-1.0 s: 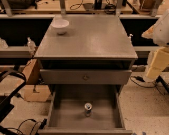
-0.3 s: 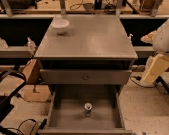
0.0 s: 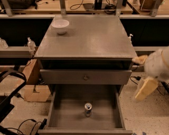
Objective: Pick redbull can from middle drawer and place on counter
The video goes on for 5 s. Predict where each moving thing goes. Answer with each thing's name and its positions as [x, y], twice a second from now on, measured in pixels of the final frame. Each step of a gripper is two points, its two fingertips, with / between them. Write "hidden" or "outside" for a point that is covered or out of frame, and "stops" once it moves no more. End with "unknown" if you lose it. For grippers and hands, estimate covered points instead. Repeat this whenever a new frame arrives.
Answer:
Red Bull can: [88, 110] [88, 110] [88, 110] [88, 110] [88, 110] [88, 110] [88, 110] [88, 110] [88, 110] [93, 104] [98, 98]
white gripper with yellow fingers: [133, 60]/[135, 100] [121, 77]/[117, 113] [121, 82]/[109, 112] [118, 85]/[106, 113] [113, 85]/[103, 113] [103, 87]/[98, 115] [95, 91]/[93, 118] [89, 96]/[89, 119] [84, 102]/[84, 115] [88, 97]/[87, 106] [92, 91]/[91, 98]

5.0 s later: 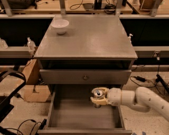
Red Bull can: [98, 98] [105, 82] [108, 61] [110, 47] [109, 38] [106, 27] [102, 20] [100, 17] [100, 19] [100, 20] [100, 21]
white gripper with yellow fingers: [92, 91]/[91, 98] [99, 73]/[97, 80] [104, 52]/[100, 58] [106, 38]/[102, 42] [105, 29]/[101, 33] [102, 19]/[98, 22] [100, 12]/[96, 15] [98, 10]/[94, 13] [97, 13]/[93, 16] [97, 14]/[93, 17] [97, 15]/[93, 18]

